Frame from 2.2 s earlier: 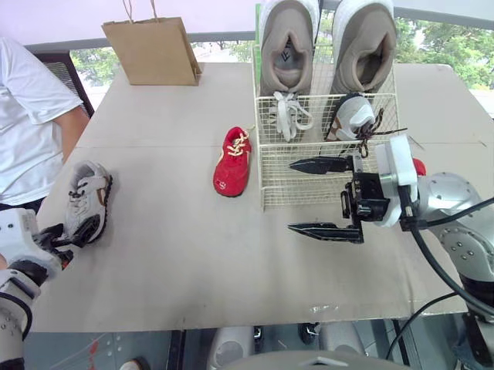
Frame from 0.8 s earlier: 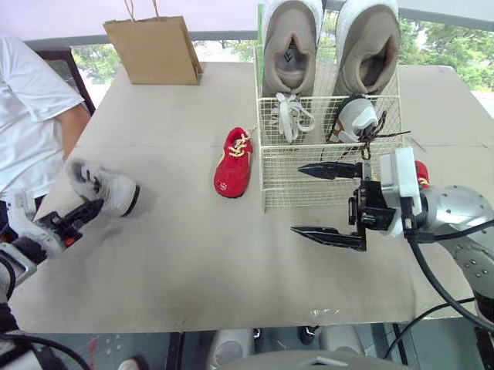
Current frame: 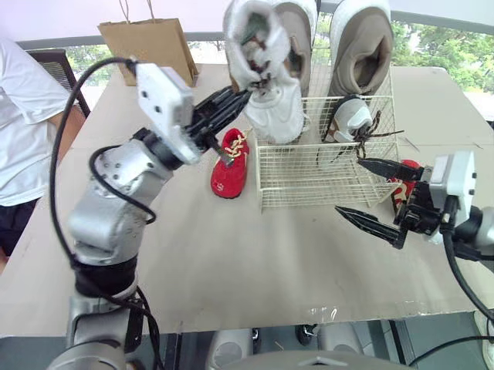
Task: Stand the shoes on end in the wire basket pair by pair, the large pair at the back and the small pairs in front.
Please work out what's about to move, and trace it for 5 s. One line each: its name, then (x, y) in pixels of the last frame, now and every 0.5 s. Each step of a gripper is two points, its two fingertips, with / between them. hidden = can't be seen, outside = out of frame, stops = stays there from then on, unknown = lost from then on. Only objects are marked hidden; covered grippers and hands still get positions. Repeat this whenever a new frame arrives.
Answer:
small white and brown sneaker: (264, 71) (298, 82) (300, 99) (302, 116) (302, 126) (300, 126) stops
small red shoe: (408, 190) (416, 193) (416, 193) (415, 193) (415, 192) (413, 192) (415, 189) (449, 158) (437, 160) (345, 231) (293, 227)
left gripper: (251, 92)/(241, 87) (280, 103)/(275, 92) (284, 136)/(274, 118) (288, 170)/(273, 145) (292, 198)/(276, 167) (296, 217)/(285, 181) (295, 224)/(287, 186) (296, 214)/(290, 179) (287, 181)/(278, 163) (272, 165)/(259, 163) (283, 198)/(268, 196)
right gripper: (335, 207)/(357, 161) (352, 204)/(381, 163) (358, 202)/(388, 165) (363, 200)/(396, 166) (374, 200)/(405, 174) (391, 205)/(419, 192) (413, 207)/(429, 199) (435, 211)/(443, 204) outside (395, 224)/(392, 203) (349, 206)/(339, 186)

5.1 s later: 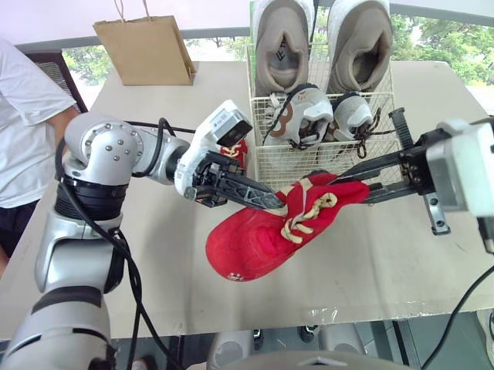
small white and brown sneaker: (296, 125) (298, 125) (299, 125) (299, 125) (299, 125) (299, 125) (299, 125) (302, 127) stops
small red shoe: (283, 226) (311, 172) (340, 118) (345, 122) (385, 126) (367, 154) (362, 160) (366, 161) stops
small red shoe: (229, 163) (230, 163) (230, 163) (230, 163) (230, 163) (230, 163) (230, 163) (233, 164) (241, 160) (252, 131) (283, 104)
left gripper: (285, 205)/(270, 203) (304, 163)/(293, 158) (323, 122)/(315, 113) (309, 144)/(299, 124) (275, 220)/(267, 186) (270, 224)/(261, 190) (247, 178)/(233, 161) (232, 158)/(226, 156) (236, 163)/(231, 161) (242, 143)/(237, 139) (267, 123)/(260, 116)
right gripper: (340, 202)/(328, 183) (338, 158)/(345, 145) (337, 114)/(363, 106) (356, 117)/(372, 110) (398, 125)/(412, 116) (379, 161)/(394, 149) (368, 201)/(400, 168) (357, 246)/(380, 183) (350, 242)/(375, 184) (388, 216)/(408, 161) (442, 188)/(445, 136)

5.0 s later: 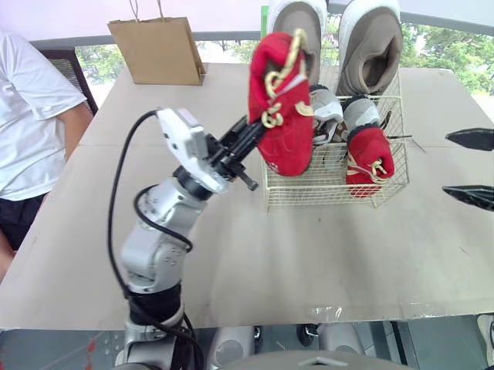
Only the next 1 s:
small red shoe: (283, 104) (306, 137) (310, 163)
left gripper: (267, 123)/(260, 116) (283, 155)/(276, 140) (306, 193)/(282, 156)
right gripper: (442, 188)/(445, 136) (439, 186)/(444, 139) (428, 196)/(435, 151)

